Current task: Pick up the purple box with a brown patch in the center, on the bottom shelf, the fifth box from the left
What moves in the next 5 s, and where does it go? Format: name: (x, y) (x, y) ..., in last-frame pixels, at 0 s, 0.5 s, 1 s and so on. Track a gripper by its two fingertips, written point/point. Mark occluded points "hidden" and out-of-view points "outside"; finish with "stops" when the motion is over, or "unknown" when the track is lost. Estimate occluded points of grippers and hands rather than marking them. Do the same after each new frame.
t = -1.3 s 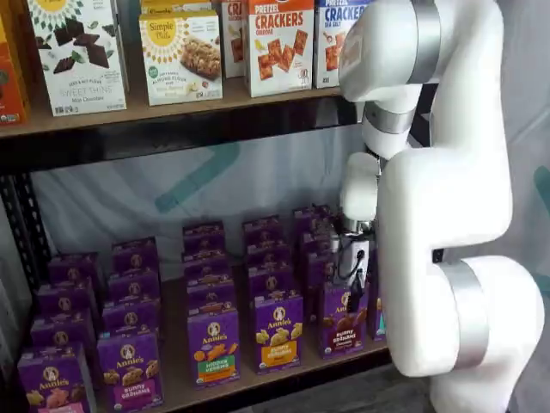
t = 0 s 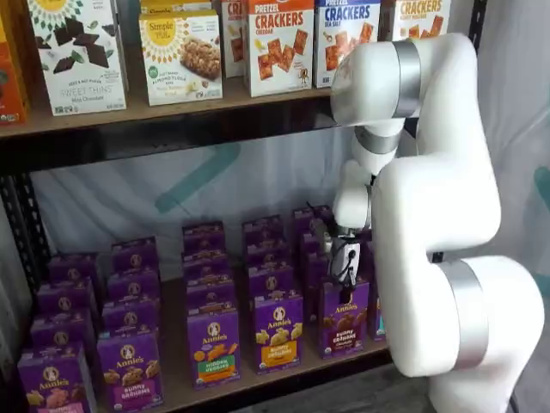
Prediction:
purple Annie's chocolate Bunny Grahams box: (344, 318) (344, 318) (344, 318) (344, 319) (345, 319) (345, 320) (345, 320) (345, 321) (348, 324) (351, 327) (352, 329)
gripper: (345, 303)/(339, 286) (346, 309)/(339, 292) (347, 315)/(340, 298) (346, 314)/(341, 300) (346, 313)/(341, 303) (345, 313)/(341, 303) (345, 313)/(341, 303) (345, 312)/(341, 303) (347, 313)/(344, 304) (351, 314)/(347, 305) (353, 315)/(349, 305)

